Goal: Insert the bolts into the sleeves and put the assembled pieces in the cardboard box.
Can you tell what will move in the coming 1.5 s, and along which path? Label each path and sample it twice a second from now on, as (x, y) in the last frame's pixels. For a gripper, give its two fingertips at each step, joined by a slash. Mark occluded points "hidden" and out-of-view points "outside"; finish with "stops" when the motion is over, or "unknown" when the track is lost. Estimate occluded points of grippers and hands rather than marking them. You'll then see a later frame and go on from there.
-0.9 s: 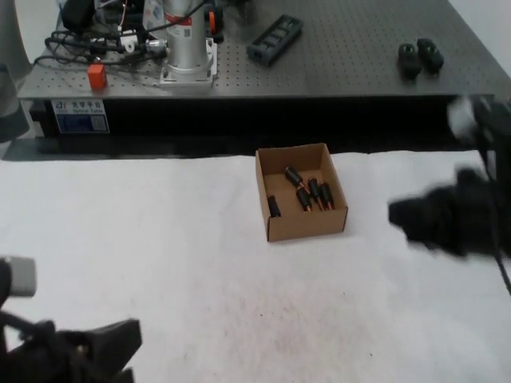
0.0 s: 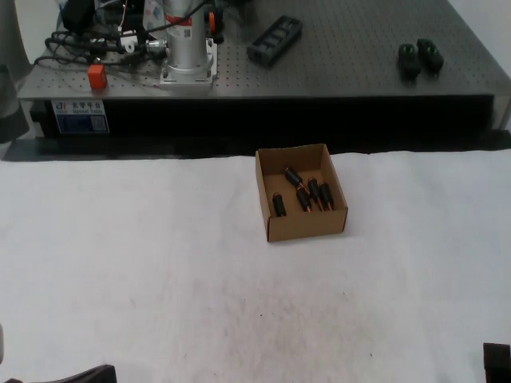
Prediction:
right gripper: (485, 353)/(492, 381) (487, 350)/(495, 381) (440, 361)/(444, 381) (432, 368)/(433, 381)

